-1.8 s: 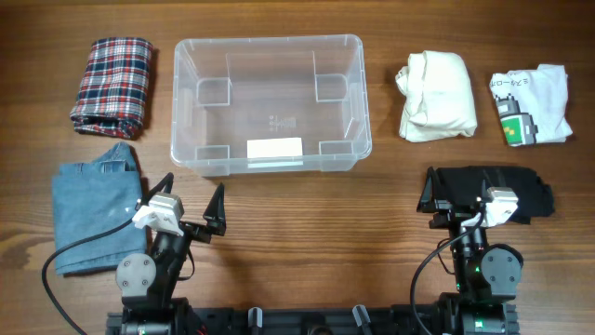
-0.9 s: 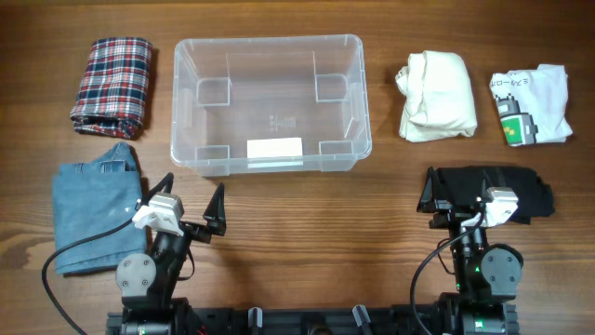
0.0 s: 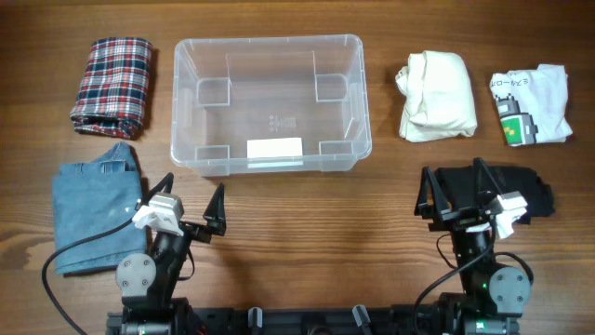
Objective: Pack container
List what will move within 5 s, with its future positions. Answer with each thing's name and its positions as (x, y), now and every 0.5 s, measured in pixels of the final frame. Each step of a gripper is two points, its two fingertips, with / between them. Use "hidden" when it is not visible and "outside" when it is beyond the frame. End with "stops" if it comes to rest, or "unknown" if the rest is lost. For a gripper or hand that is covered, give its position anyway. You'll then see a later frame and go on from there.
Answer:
folded cream cloth: (437, 97) (437, 97) (437, 97) (437, 97) (437, 97) (437, 97) (437, 97) (437, 97) (434, 97) (432, 63) (406, 41)
robot's right gripper: (428, 168)/(475, 159) (429, 154)/(483, 144) (433, 88)/(488, 78) (465, 70)/(520, 69) (466, 76)/(519, 79) (458, 65)/(507, 69) (457, 68)/(502, 70) (442, 91)/(480, 93) (445, 98)/(457, 99) (457, 78)/(460, 79) (418, 34)/(422, 34)

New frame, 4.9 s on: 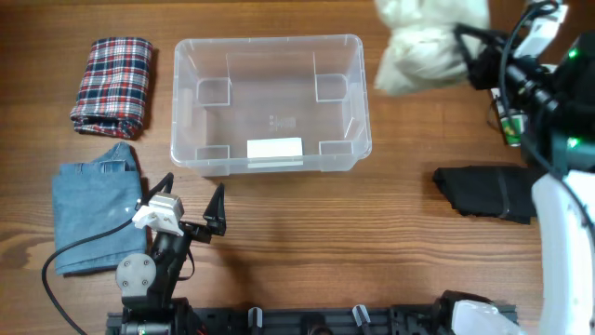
folded cream cloth: (430, 35) (312, 62) (239, 85) (234, 103) (232, 107) (237, 113) stops
robot's right gripper: (448, 30)/(452, 29) (298, 63)/(303, 64) (263, 93)/(268, 94) (255, 102)/(260, 103) (252, 106)/(257, 107) (245, 102)/(261, 107) (264, 88)/(273, 88) (293, 104)/(294, 104) (293, 68)/(293, 68) (282, 91)/(282, 91) (277, 113)/(277, 113)

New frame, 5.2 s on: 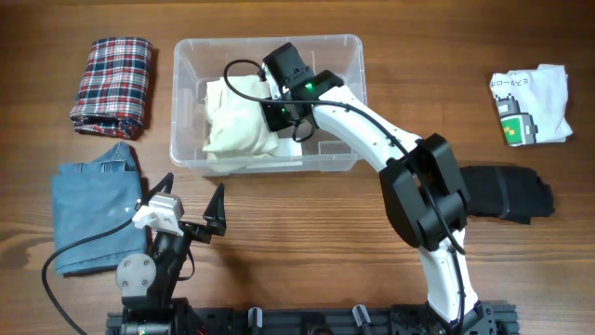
white shirt with green print: (532, 105) (532, 105) (532, 105) (532, 105) (532, 105) (532, 105) (533, 106) (535, 107) (537, 108) (477, 80) (368, 37)
robot's right gripper: (270, 116)/(270, 116) (267, 118)/(273, 117) (420, 6)/outside (485, 65)/(533, 48) (481, 88)/(525, 71) (490, 113)/(534, 99) (496, 114)/(541, 101) (505, 116)/(530, 111) (518, 116)/(519, 116) (511, 30)/(514, 31) (366, 39)/(369, 39)

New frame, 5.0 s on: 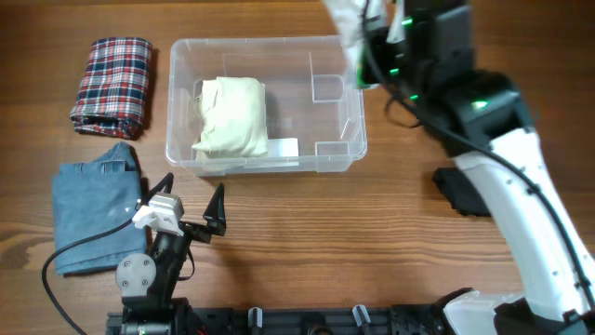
white shirt with green print: (368, 37) (350, 65) (332, 92) (316, 111) (306, 113) (286, 112) (287, 112) (291, 111) (295, 111) (300, 111) (301, 112)
robot's right gripper: (366, 39)/(369, 39) (325, 68)/(327, 69) (322, 97)/(324, 97) (302, 112)/(307, 113) (296, 115)/(300, 115) (257, 106)/(283, 109) (258, 99)/(262, 100) (259, 114)/(262, 114) (272, 111)/(276, 111) (273, 101)/(294, 101) (411, 28)/(463, 34)

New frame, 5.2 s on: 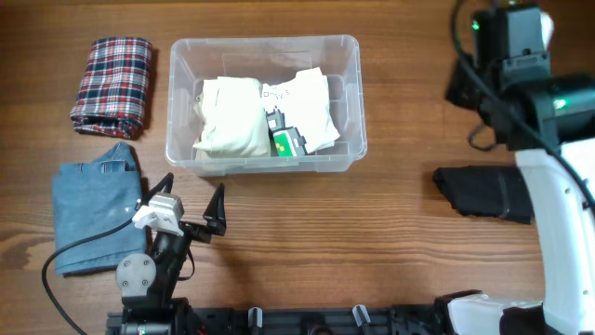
folded black garment: (494, 193) (494, 193) (494, 193) (493, 192) (491, 190) (490, 185) (480, 148) (426, 57) (310, 89) (288, 120) (288, 120)
robot's right gripper: (472, 86)/(525, 101) (502, 136)/(529, 182) (518, 167)/(526, 213) (491, 175)/(496, 219) (488, 173)/(491, 216) (490, 185)/(492, 202) (487, 148)/(492, 164) (413, 42)/(426, 53) (305, 68)/(323, 71) (296, 76)/(315, 79) (279, 98)/(319, 88)

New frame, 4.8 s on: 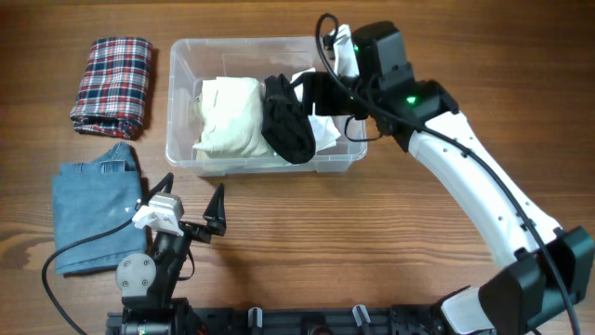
folded black garment: (288, 120) (288, 120) (288, 120) (289, 120) (290, 119) (294, 115) (308, 101) (322, 87) (333, 79) (330, 87) (328, 92)
robot's right gripper: (286, 92)/(316, 92) (264, 116)/(309, 92) (269, 129)/(312, 106) (268, 147)/(306, 118) (270, 154)/(305, 126) (282, 139)/(305, 124) (296, 106)/(302, 102) (313, 75)/(321, 71) (325, 81)/(332, 77) (317, 102)/(341, 85) (310, 114)/(342, 91)

